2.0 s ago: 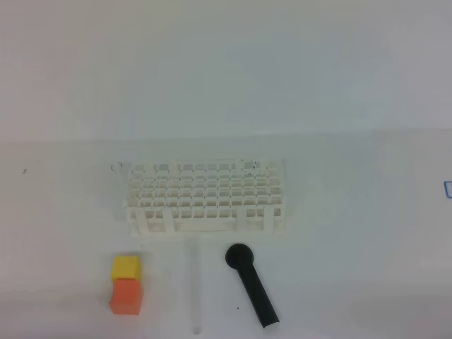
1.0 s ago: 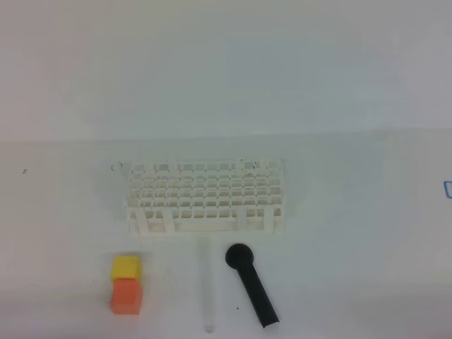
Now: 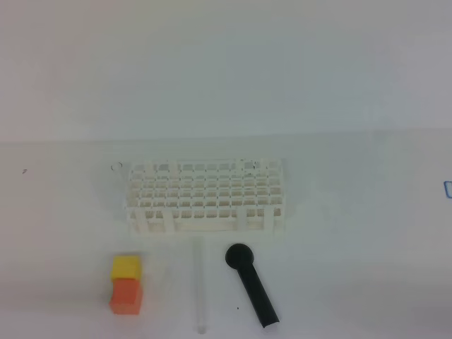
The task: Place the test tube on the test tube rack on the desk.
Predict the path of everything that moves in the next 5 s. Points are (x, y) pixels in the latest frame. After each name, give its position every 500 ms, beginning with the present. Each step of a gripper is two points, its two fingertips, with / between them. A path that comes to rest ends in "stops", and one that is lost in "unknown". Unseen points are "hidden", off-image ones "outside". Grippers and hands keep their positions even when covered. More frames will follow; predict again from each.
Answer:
clear glass test tube: (199, 285) (204, 285) (205, 285) (204, 285) (204, 285) (204, 285) (204, 285) (204, 285) (202, 275) (198, 264) (182, 219)
left gripper: outside outside outside outside (51, 270)/(93, 298) (137, 271)/(175, 298) (184, 276)/(231, 286) (186, 292)/(233, 294) (187, 290)/(223, 291) (189, 283)/(213, 284) (179, 254)/(196, 258)

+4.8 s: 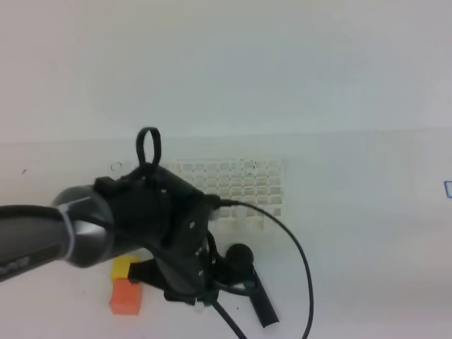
clear glass test tube: (196, 257) (161, 163) (140, 157) (130, 200) (130, 200) (128, 199) (126, 197) (126, 197) (126, 199) (143, 177) (147, 167)
left gripper: (191, 279)/(206, 280) (160, 217)/(181, 225) (148, 220)/(171, 234) (148, 256)/(172, 275) (148, 255)/(171, 275) (146, 254)/(169, 273) (144, 253)/(167, 271) (145, 253)/(168, 271) (144, 252)/(168, 273) (102, 262)/(134, 288) outside
right gripper: outside outside outside (368, 281)/(374, 208) (187, 199)/(208, 141) (138, 186)/(158, 137) (89, 173)/(107, 134) (77, 157)/(88, 133) (78, 156)/(88, 136) (95, 128)/(106, 110) (101, 116)/(113, 98)

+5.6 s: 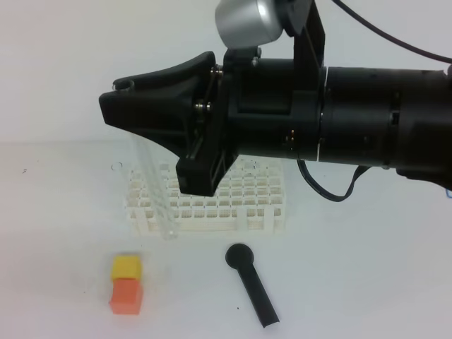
clear glass test tube: (147, 160) (152, 155) (201, 113) (180, 129) (159, 144) (141, 156) (136, 165) (139, 172) (143, 179) (145, 186) (146, 191)
right gripper: (102, 108)/(115, 91) (107, 104)/(119, 86) (159, 62)/(174, 47) (146, 80)/(162, 68) (134, 98)/(150, 90) (118, 113)/(134, 107) (113, 125)/(128, 119) (117, 133)/(133, 127) (123, 142)/(138, 136) (127, 153)/(142, 147) (129, 162)/(144, 156)

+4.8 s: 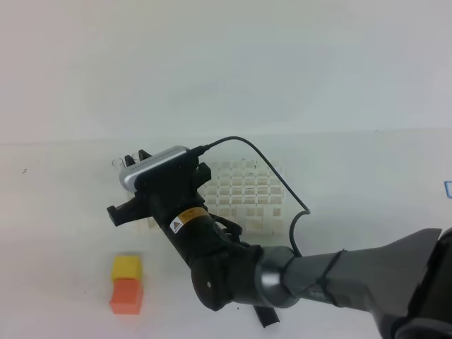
right gripper: (129, 161)/(144, 155) (129, 164)/(144, 158) (129, 171)/(147, 164) (125, 166)/(151, 156) (117, 132)/(143, 121) (136, 166)/(161, 155) (142, 179)/(165, 168) (139, 179)/(160, 166) (151, 131)/(176, 111) outside outside

